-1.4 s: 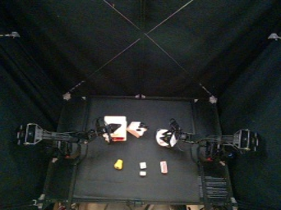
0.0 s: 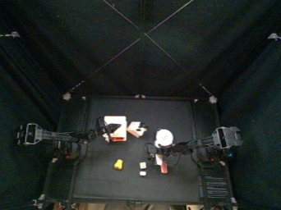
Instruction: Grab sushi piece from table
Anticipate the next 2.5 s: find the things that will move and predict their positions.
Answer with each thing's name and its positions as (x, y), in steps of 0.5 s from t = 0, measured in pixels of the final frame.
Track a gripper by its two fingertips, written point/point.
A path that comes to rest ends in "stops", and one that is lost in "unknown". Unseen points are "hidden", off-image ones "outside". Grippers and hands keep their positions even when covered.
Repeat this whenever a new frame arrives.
right gripper: (153, 151)/(153, 160) (150, 156)/(151, 169) (148, 158)/(149, 170) stops

